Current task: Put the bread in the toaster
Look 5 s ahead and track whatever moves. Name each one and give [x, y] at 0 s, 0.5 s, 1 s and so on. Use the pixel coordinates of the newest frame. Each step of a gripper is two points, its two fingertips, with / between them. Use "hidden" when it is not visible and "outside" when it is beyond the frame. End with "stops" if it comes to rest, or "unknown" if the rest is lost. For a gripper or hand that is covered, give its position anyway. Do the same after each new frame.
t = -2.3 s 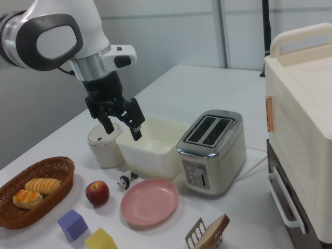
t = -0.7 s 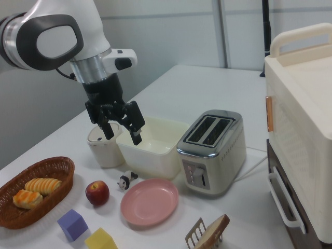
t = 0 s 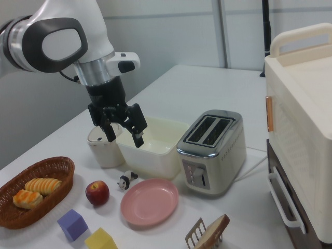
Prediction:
slice of bread: [212, 235] [212, 235] [212, 235] [212, 235] [212, 235] [212, 235] [211, 236] [211, 236] [210, 237] [207, 239] [205, 241]
gripper: [140, 145]/[115, 140] [141, 147]/[116, 142] [150, 150]/[124, 145] [181, 164]/[154, 157] [208, 182]/[180, 172] [218, 201]/[189, 189] [227, 212]/[198, 199] [230, 224]/[201, 211] [237, 248]/[209, 234] [237, 248]/[211, 235] [224, 245]/[219, 243]

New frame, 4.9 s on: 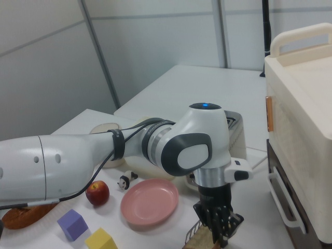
slice of bread: [204, 241] [211, 236] [207, 214] [199, 189] [194, 165] [193, 147] [192, 135] [190, 122] [191, 118] [193, 116] [193, 113]
metal toast rack: [203, 242] [208, 238] [206, 234] [202, 230] [200, 227] stops
gripper: [225, 246]/[218, 243] [221, 239]/[217, 237] [211, 213]/[209, 212] [196, 173]/[193, 172] [196, 163]/[193, 162] [194, 143]/[191, 143] [191, 128]/[188, 129] [190, 120]/[188, 120] [196, 112]/[194, 113] [198, 112]/[195, 112] [193, 111]/[191, 111]

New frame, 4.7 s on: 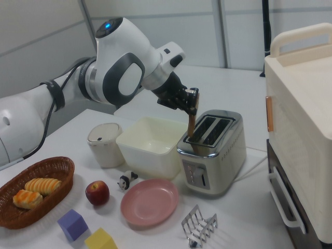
slice of bread: [193, 115] [193, 113] [197, 117] [199, 119] [200, 122] [201, 124] [201, 125] [203, 127] [205, 128] stops
gripper: [195, 113]/[193, 113] [195, 110]/[192, 111] [200, 113]/[198, 113] [202, 114]/[200, 115] [203, 120]/[201, 120] [202, 120]/[200, 120] [205, 119]/[197, 120] [210, 118]/[193, 120] [210, 110]/[186, 112] [181, 107]/[156, 110] [171, 123]/[146, 123]

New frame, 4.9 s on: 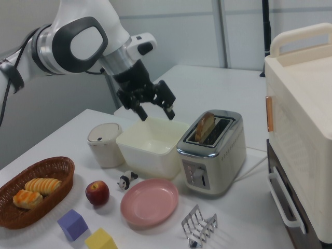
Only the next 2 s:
gripper: [172, 118]/[147, 119] [167, 132]/[142, 131] [156, 133]/[130, 131] [155, 143]/[130, 136] [147, 140]/[123, 130]

